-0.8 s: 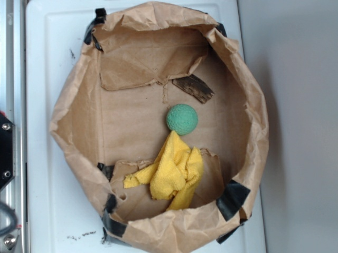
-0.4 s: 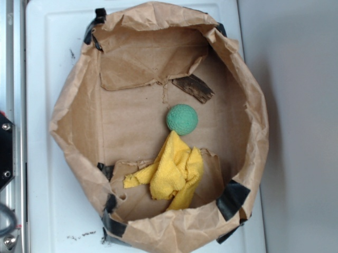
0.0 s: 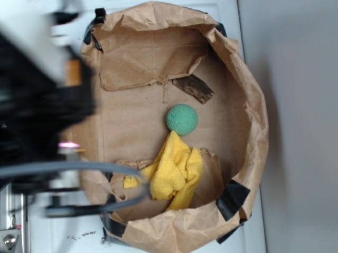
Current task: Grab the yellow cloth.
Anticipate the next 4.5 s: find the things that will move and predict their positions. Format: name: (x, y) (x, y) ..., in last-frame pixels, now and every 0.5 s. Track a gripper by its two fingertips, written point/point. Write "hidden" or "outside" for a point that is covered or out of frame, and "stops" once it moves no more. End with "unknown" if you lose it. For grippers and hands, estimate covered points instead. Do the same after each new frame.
robot gripper: (68, 171)/(63, 45) (145, 164)/(152, 69) (127, 190)/(145, 116) (136, 200)/(154, 131) (190, 167)/(210, 94) (225, 138)/(250, 65) (177, 169)/(210, 104) (155, 191)/(190, 131) (155, 190)/(183, 144) (165, 178)/(178, 157)

